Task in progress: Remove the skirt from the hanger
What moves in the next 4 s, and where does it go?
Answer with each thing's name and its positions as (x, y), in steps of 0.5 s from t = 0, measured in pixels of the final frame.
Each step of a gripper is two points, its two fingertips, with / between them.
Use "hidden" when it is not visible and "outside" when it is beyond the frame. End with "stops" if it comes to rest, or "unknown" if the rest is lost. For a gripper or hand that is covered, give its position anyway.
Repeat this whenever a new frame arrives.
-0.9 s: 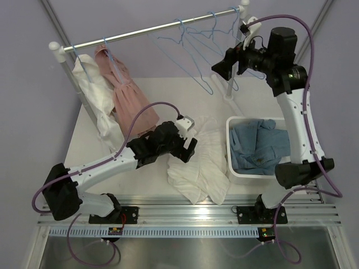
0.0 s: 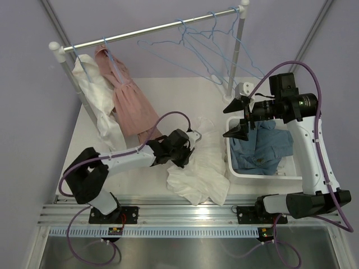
white skirt: (200, 163) (187, 154) (198, 142) (199, 136) (229, 131) (264, 126) (268, 144) (272, 144) (275, 144)
robot's left gripper: (188, 162)/(188, 162) (194, 133)/(194, 133) (213, 112)/(213, 112) (210, 91)/(218, 102) (160, 87)/(179, 103) (154, 112)/(173, 125) (157, 119)/(175, 132) (160, 125)/(178, 136) (156, 122)/(175, 133)
robot's right gripper: (223, 134)/(223, 112) (214, 152)/(208, 130) (201, 137)/(197, 119) (202, 131)/(202, 129) (240, 104)/(241, 102) (276, 114)/(277, 113) (271, 148)/(273, 148) (273, 146)/(287, 142) (289, 102)/(310, 98)

